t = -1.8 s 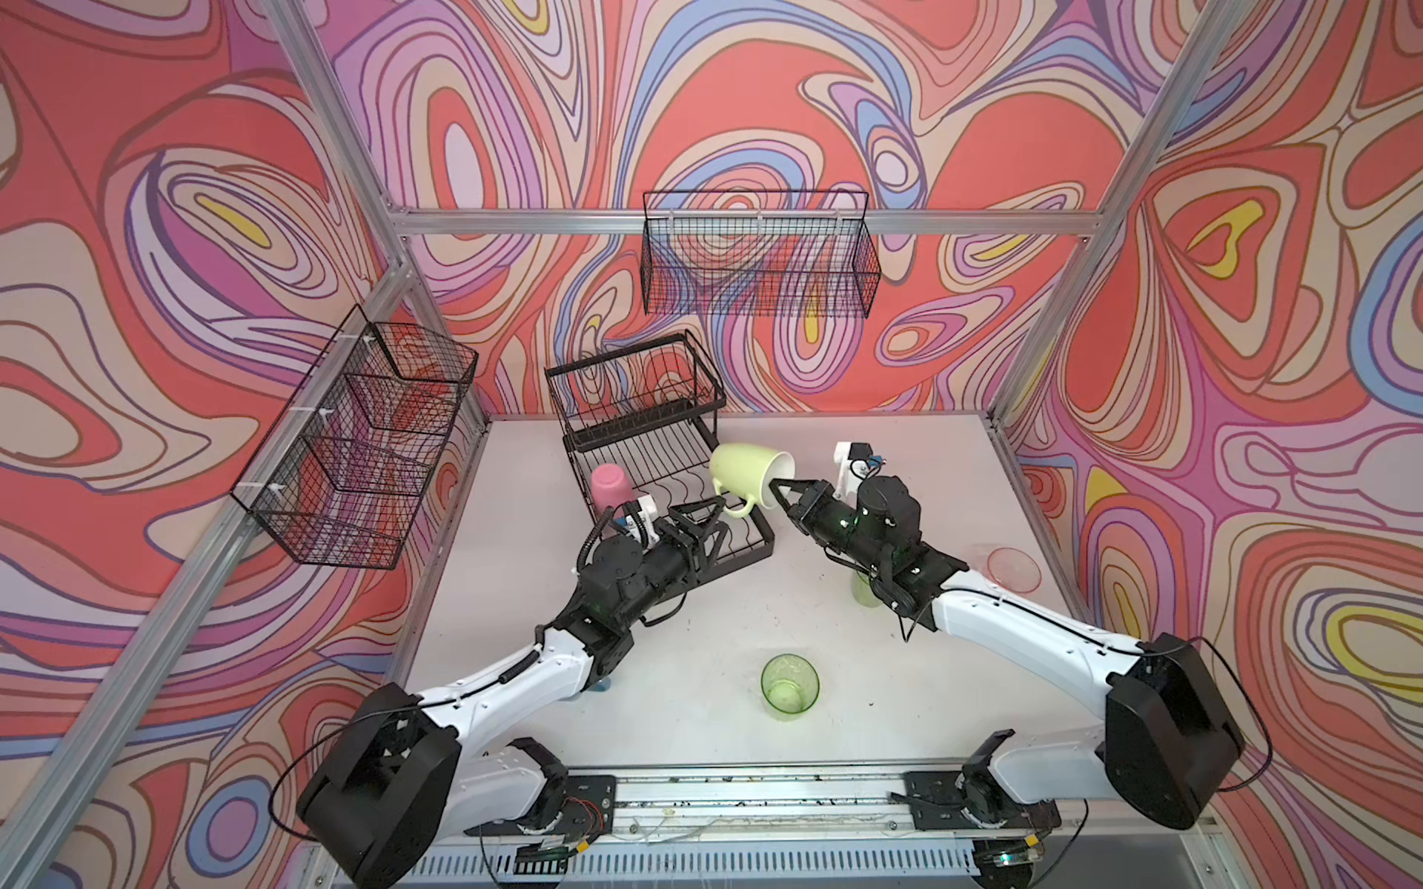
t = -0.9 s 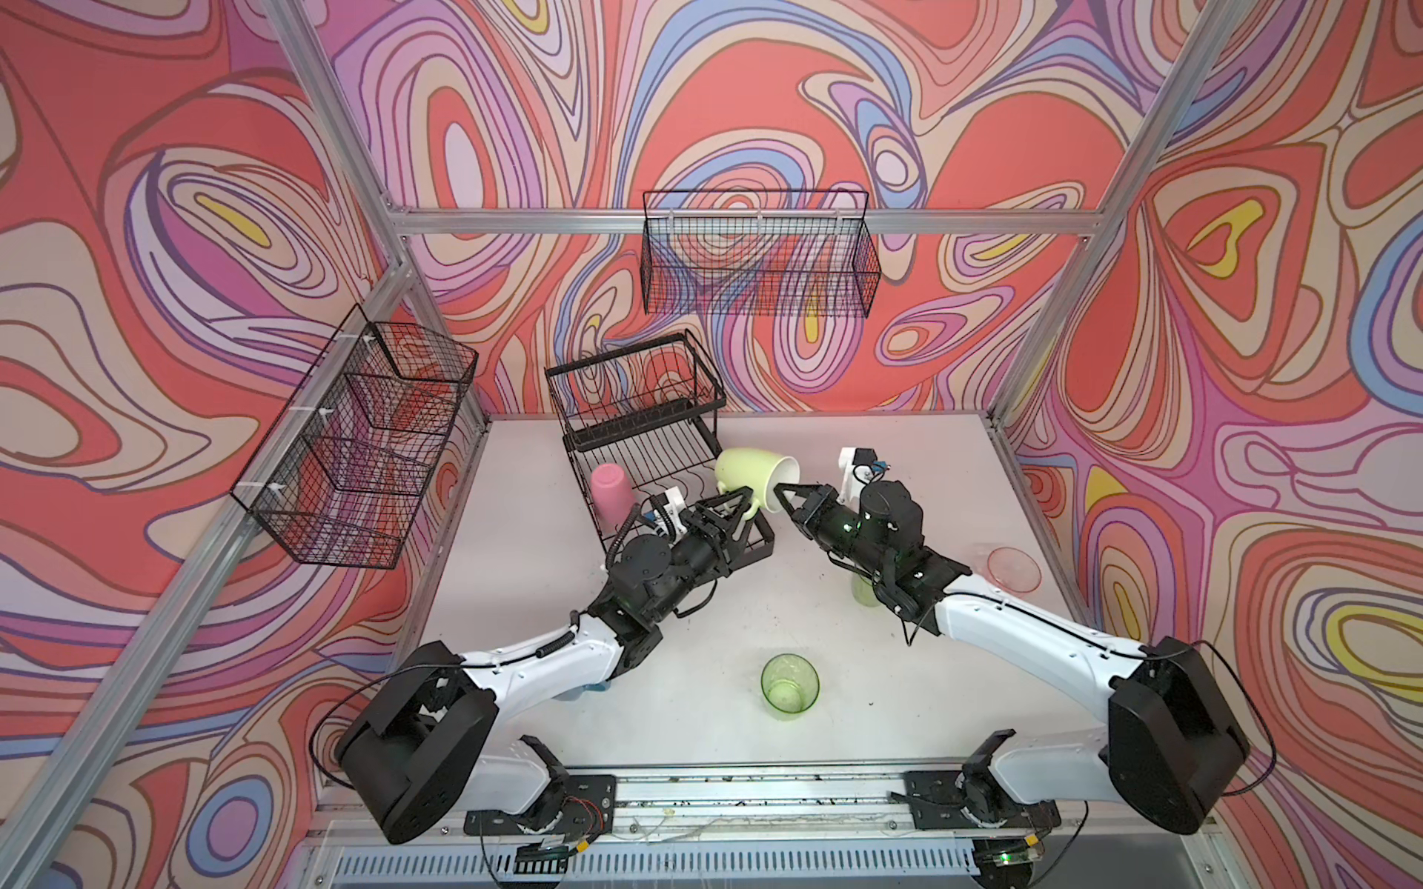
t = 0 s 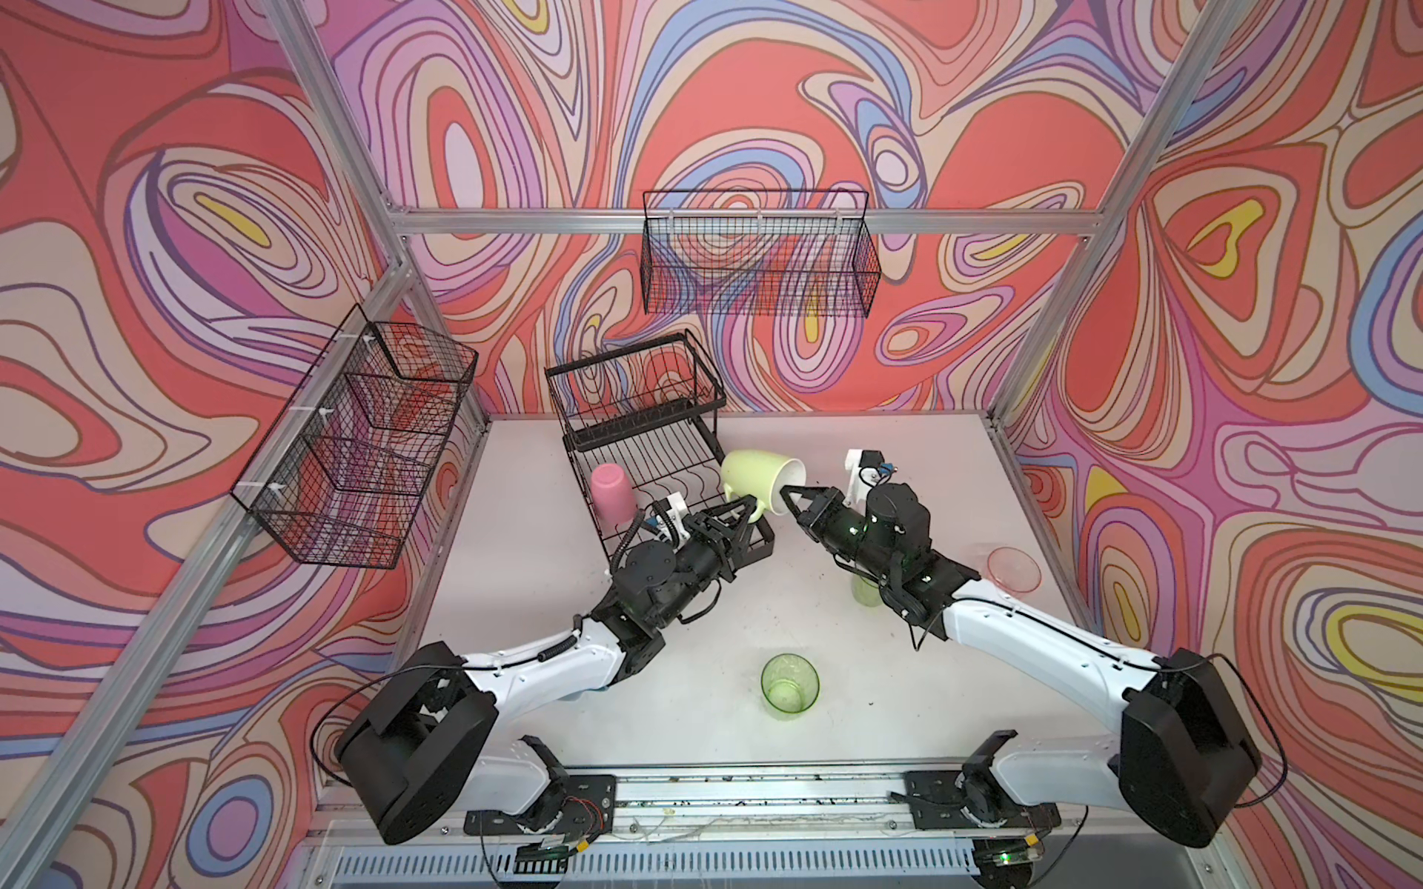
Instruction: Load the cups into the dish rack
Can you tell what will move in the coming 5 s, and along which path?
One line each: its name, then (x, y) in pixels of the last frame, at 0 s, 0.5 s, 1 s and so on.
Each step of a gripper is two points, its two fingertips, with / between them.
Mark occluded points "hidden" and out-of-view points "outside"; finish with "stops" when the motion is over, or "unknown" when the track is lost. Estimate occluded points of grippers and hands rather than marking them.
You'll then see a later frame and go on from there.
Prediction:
pale green mug: (763, 478) (765, 478) (767, 473) (767, 473) (767, 473) (767, 473) (746, 491) (730, 502) (719, 499) (706, 489) (698, 478)
robot's left gripper: (757, 509)/(754, 498) (759, 510)/(757, 500) (763, 508)/(762, 497) (759, 502)/(757, 495) (761, 497)/(760, 491) (755, 501)/(757, 497) (735, 514)/(740, 511) (719, 525)/(726, 523) (705, 523)/(712, 523) (697, 514)/(705, 514) (689, 510)/(697, 510)
robot's right gripper: (783, 489)/(783, 490) (784, 488)/(785, 489) (787, 486)/(787, 486) (785, 487)/(786, 488) (786, 484)/(787, 484) (777, 486)/(789, 497) (786, 499)/(802, 509) (804, 497)/(823, 505) (806, 501)/(827, 508) stops

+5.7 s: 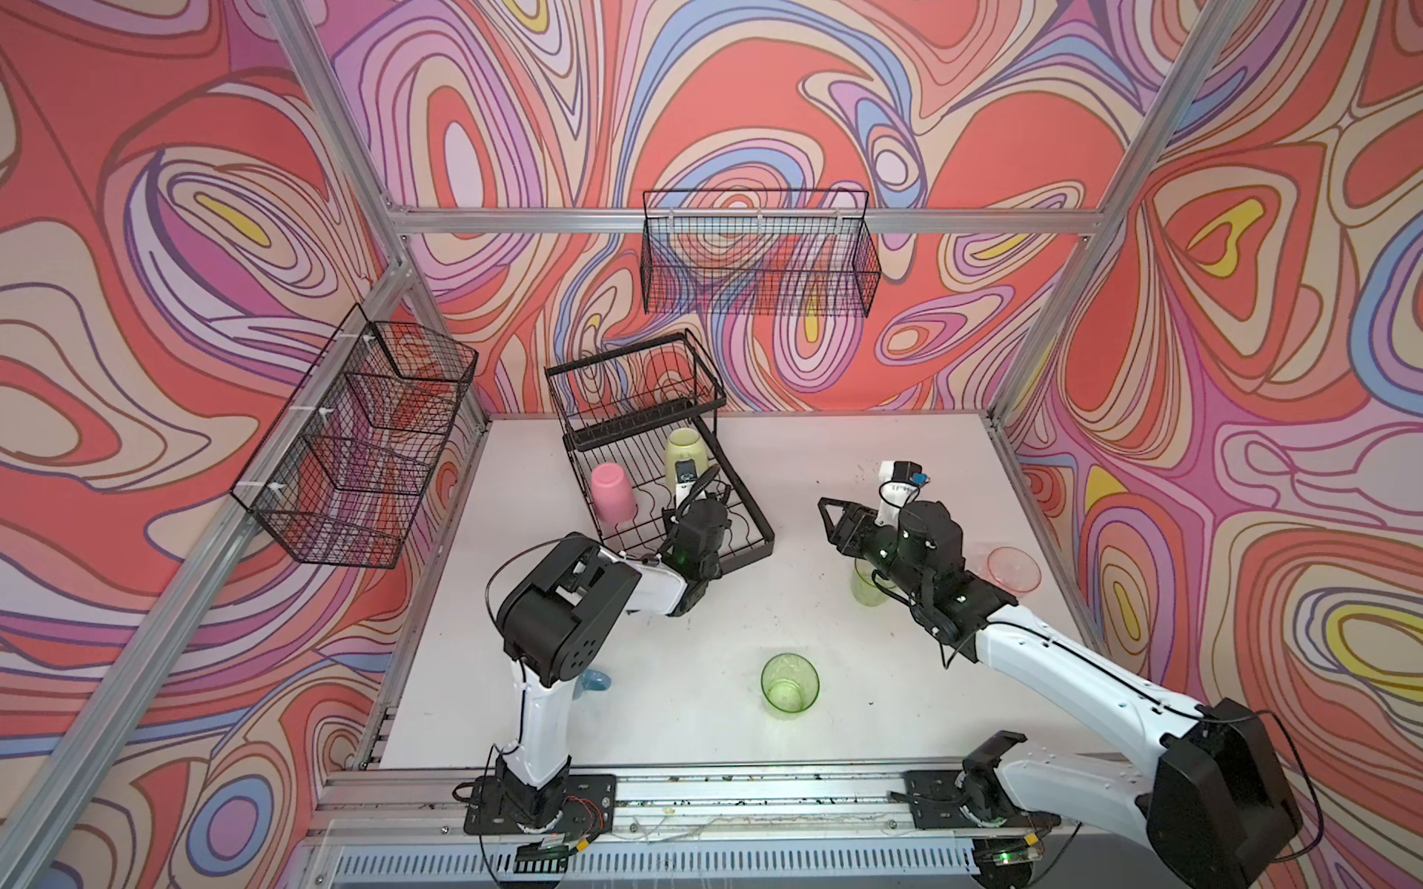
robot's left gripper: (687, 482)/(694, 480) (681, 463)/(688, 462) (679, 462)/(685, 461) (688, 448)/(694, 446) (680, 443)/(687, 441) (675, 448)/(696, 442) (681, 453)/(716, 448) (691, 473)/(731, 472) (702, 500)/(757, 505) (722, 549)/(777, 555) (720, 570)/(777, 576)
robot's right gripper: (821, 501)/(842, 508) (820, 504)/(841, 510) (815, 504)/(835, 511) (812, 506)/(832, 513) (812, 505)/(831, 512) (812, 508)/(831, 515) (817, 506)/(840, 514) (822, 519)/(852, 528) (819, 525)/(854, 531) (828, 563)/(863, 566) (832, 607)/(864, 606)

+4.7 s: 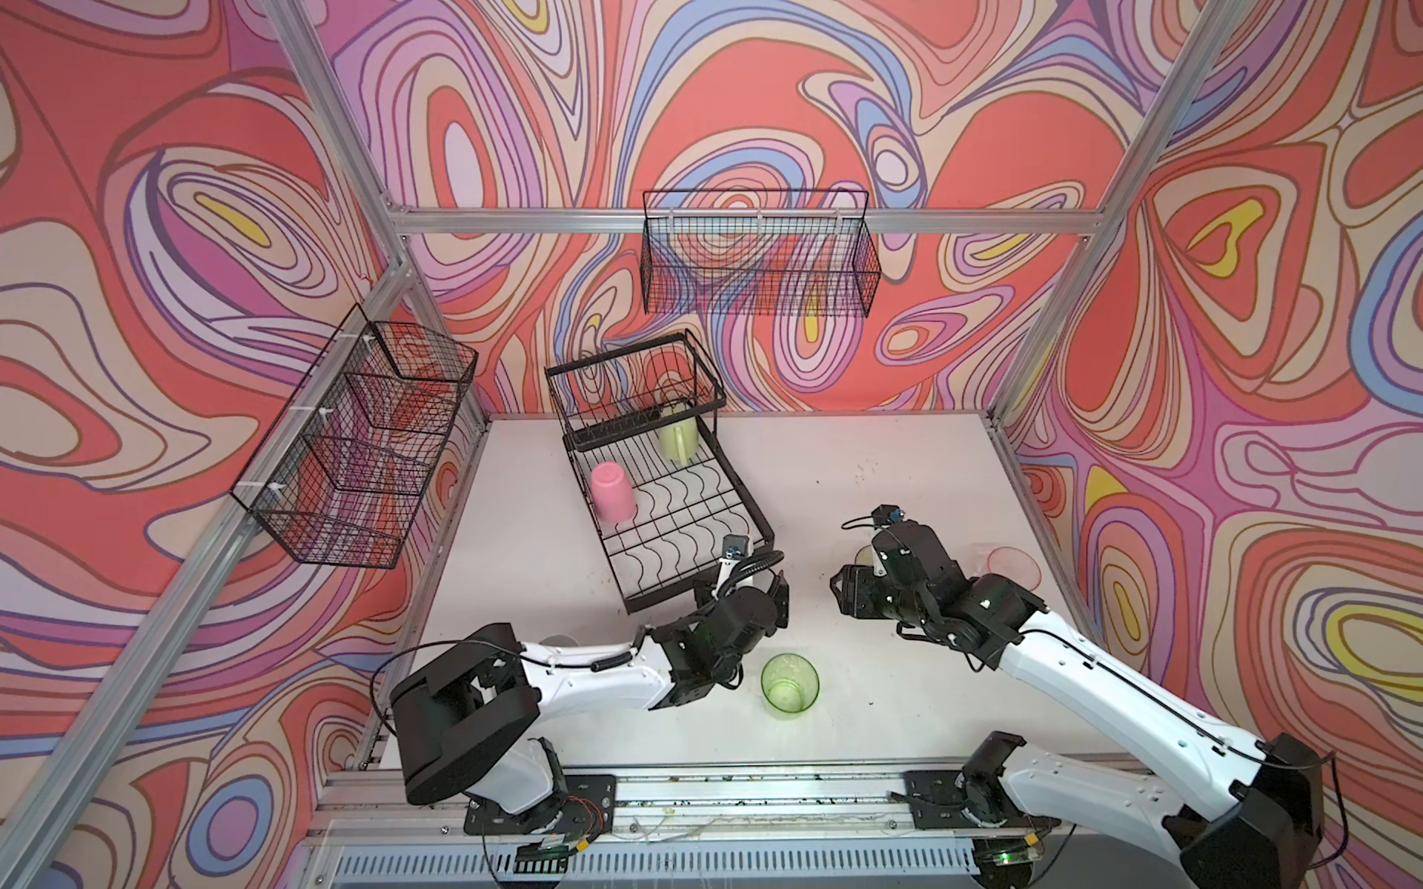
translucent green cup: (789, 685) (789, 685) (789, 685) (789, 685) (789, 685) (789, 684) (790, 676) (797, 652) (792, 626) (785, 581) (777, 534)
robot's left gripper: (726, 566)/(782, 574) (717, 575)/(774, 583) (725, 583)/(781, 594) (710, 584)/(768, 598) (698, 583)/(756, 597) (692, 585)/(750, 597) (698, 586)/(756, 598) (713, 586)/(771, 595) (718, 572)/(771, 566) (705, 564)/(755, 549) (705, 557)/(745, 526)
robot's right gripper: (832, 583)/(866, 584) (832, 624)/(863, 622) (844, 632)/(866, 631) (835, 650)/(855, 648) (813, 672)/(829, 669) (807, 674)/(813, 673) (813, 668)/(813, 668) (820, 643)/(820, 643) (812, 613)/(812, 613) (824, 574)/(824, 574) (803, 528)/(803, 528)

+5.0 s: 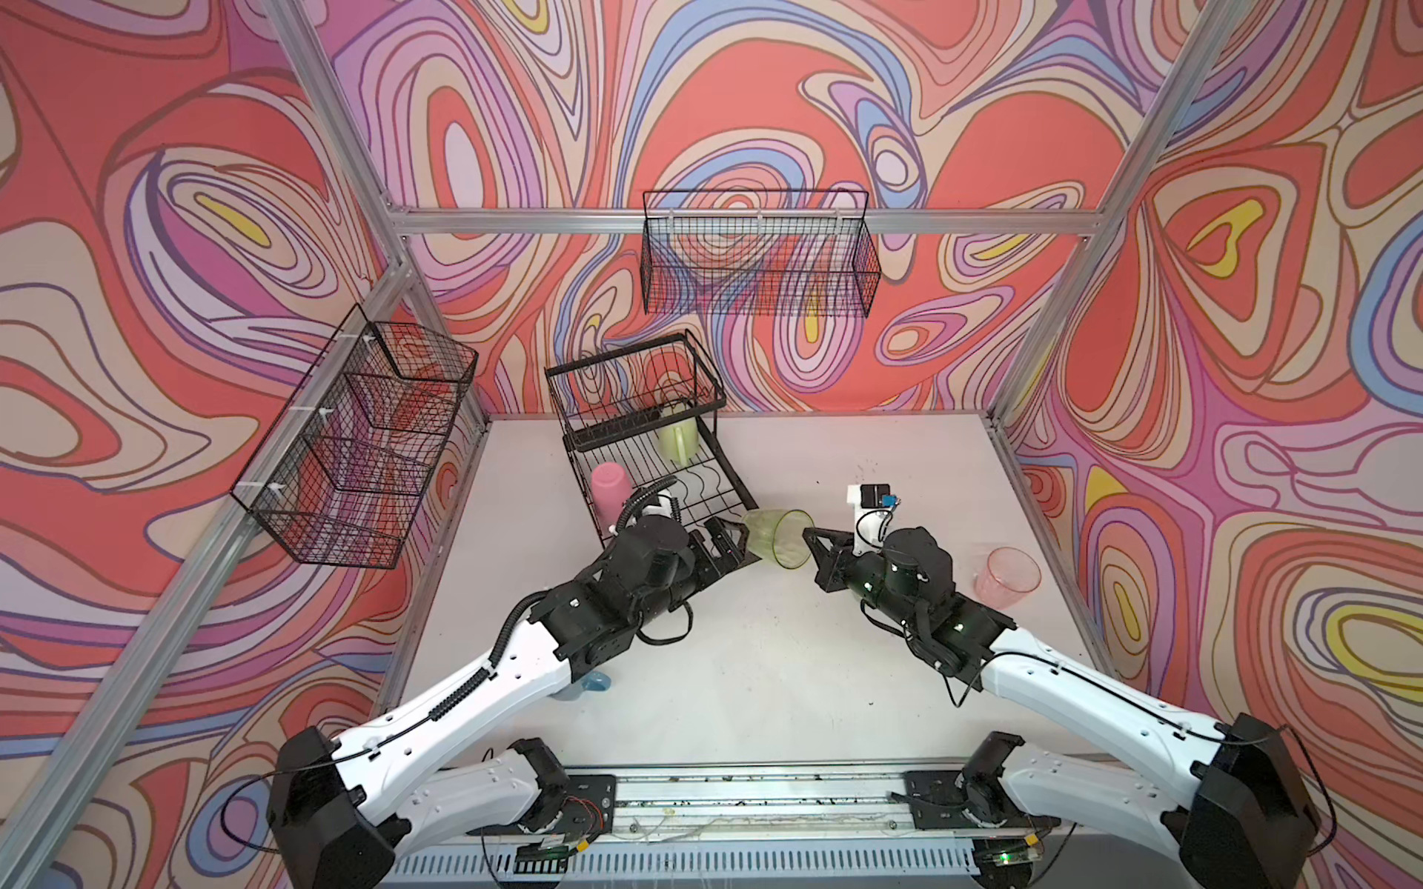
translucent green cup: (778, 536) (763, 512) (759, 507) (752, 514) (747, 517) (739, 520) (723, 524) (719, 507) (717, 494) (711, 486) (697, 471)
robot's left gripper: (704, 558)/(746, 529) (716, 545)/(733, 500) (748, 525)/(746, 477) (756, 517)/(751, 474) (753, 513)/(748, 474) (740, 511)/(743, 475) (708, 515)/(732, 490) (700, 493)/(741, 486) (705, 488)/(748, 494) (690, 477)/(730, 481) (675, 464)/(715, 464)
robot's right gripper: (805, 531)/(805, 531) (789, 503)/(789, 503) (785, 500)/(785, 500) (775, 503)/(775, 503) (770, 501)/(770, 501) (759, 507)/(775, 497) (769, 521)/(789, 514) (782, 519)/(805, 515) (806, 510)/(827, 509) (798, 510)/(817, 507) (790, 512)/(808, 510)

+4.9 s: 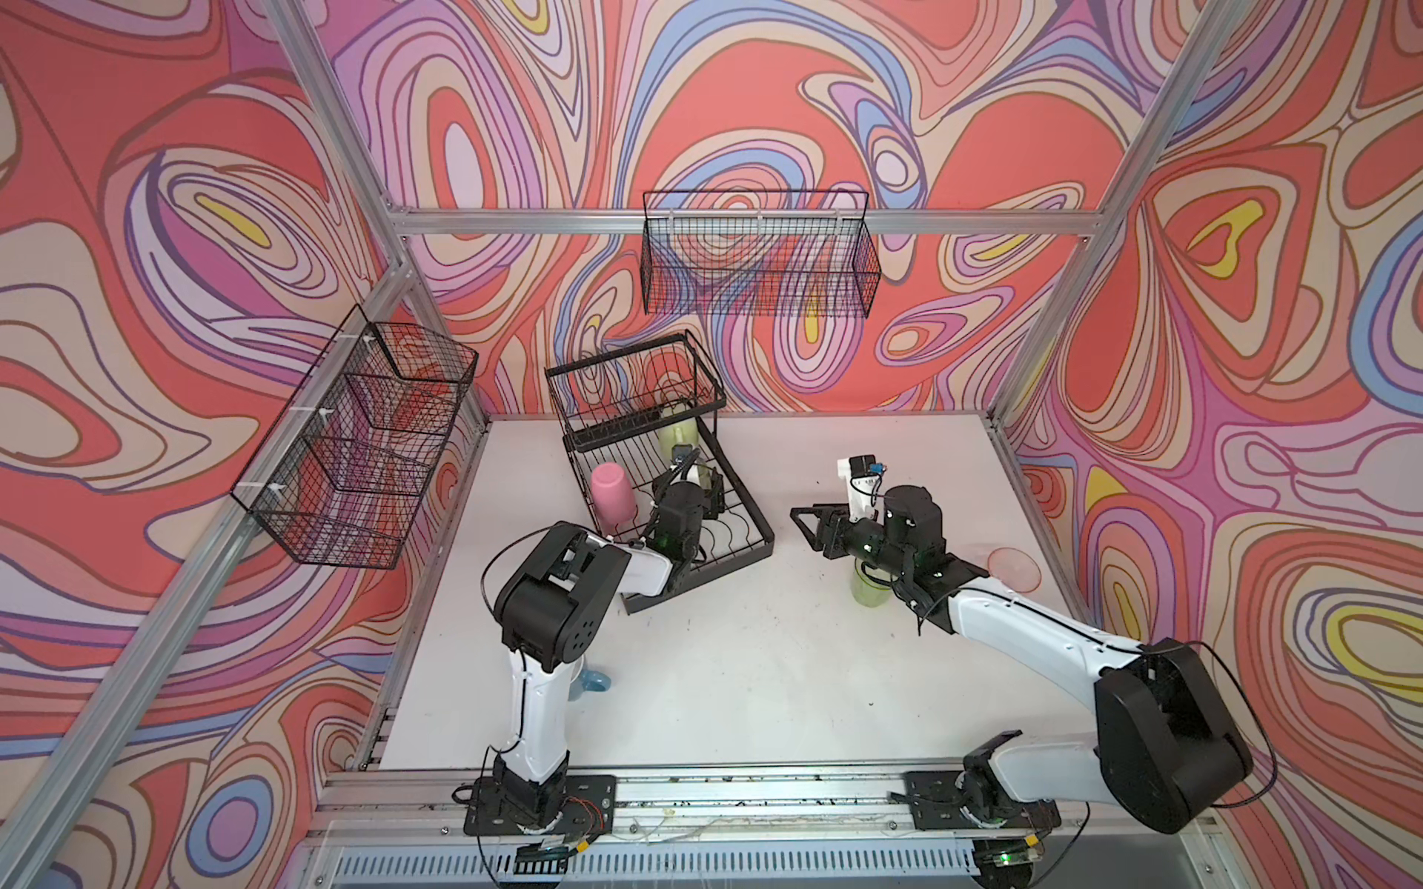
robot's left gripper: (676, 468)/(716, 469) (674, 460)/(712, 459) (671, 444)/(710, 441) (667, 447)/(703, 443) (667, 448)/(707, 444) (669, 448)/(709, 443) (674, 446)/(707, 439) (681, 449)/(718, 441) (681, 452)/(725, 445) (678, 452)/(725, 450) (678, 461)/(726, 463)

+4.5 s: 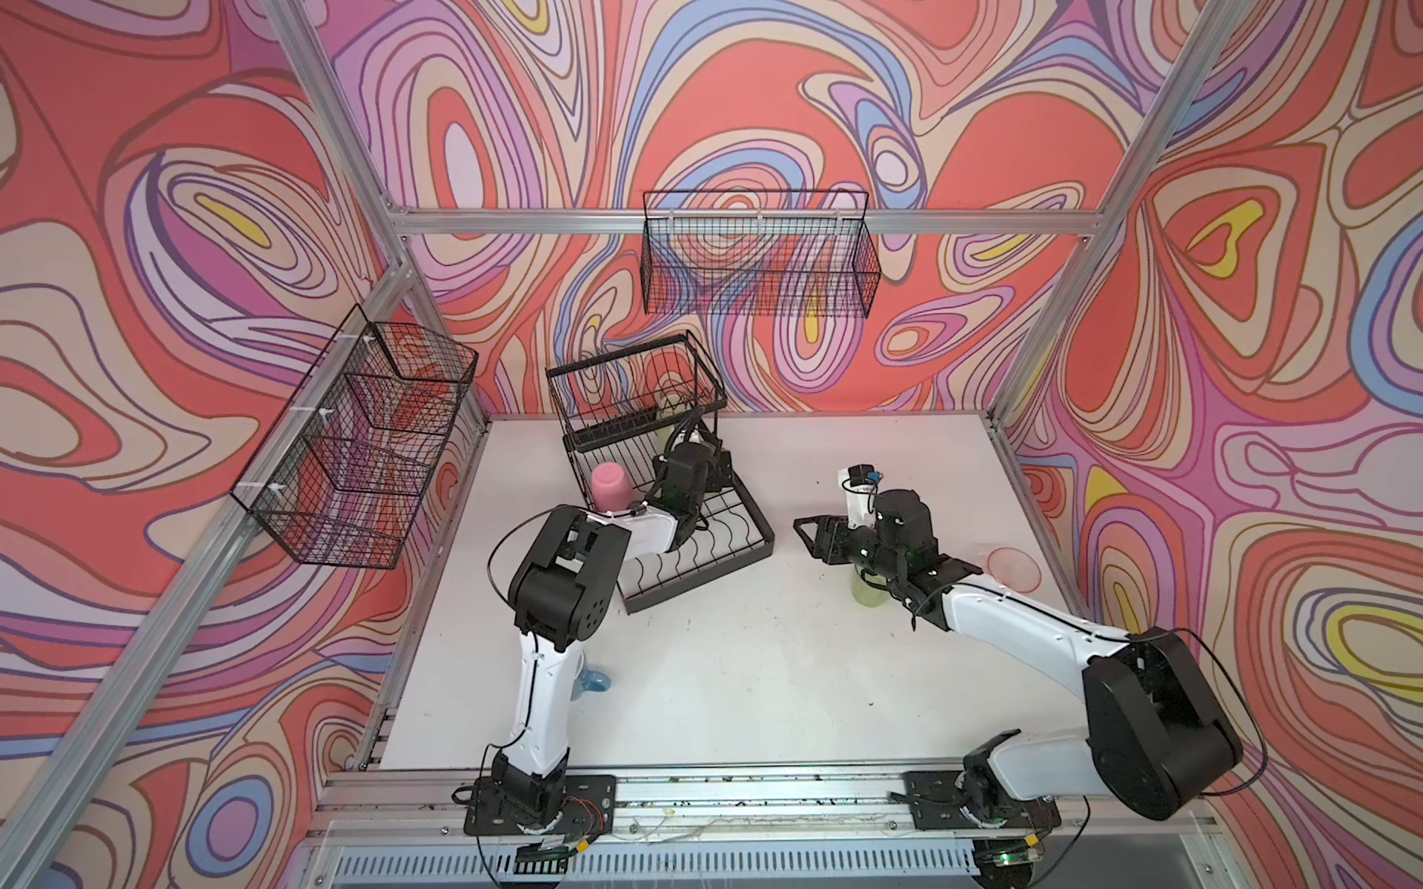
translucent green cup: (876, 576) (876, 576) (876, 576) (876, 576) (876, 576) (876, 576) (876, 576) (876, 578) (875, 574) (858, 561) (818, 543)
robot's left gripper: (678, 452)/(725, 450) (678, 461)/(726, 463) (681, 459)/(729, 461) (678, 462)/(727, 467) (679, 468)/(730, 477) (688, 488)/(739, 502) (690, 513)/(741, 531) (687, 540)/(738, 557) (689, 548)/(742, 560) (689, 570)/(741, 567) (694, 582)/(737, 558)
robot's right gripper: (796, 523)/(819, 523) (805, 519)/(830, 521) (807, 518)/(831, 520) (816, 524)/(840, 526) (839, 544)/(862, 548) (854, 564)/(876, 568) (851, 573)/(869, 575) (852, 575)/(858, 575) (859, 571)/(859, 571) (855, 546)/(855, 546) (825, 523)/(825, 523)

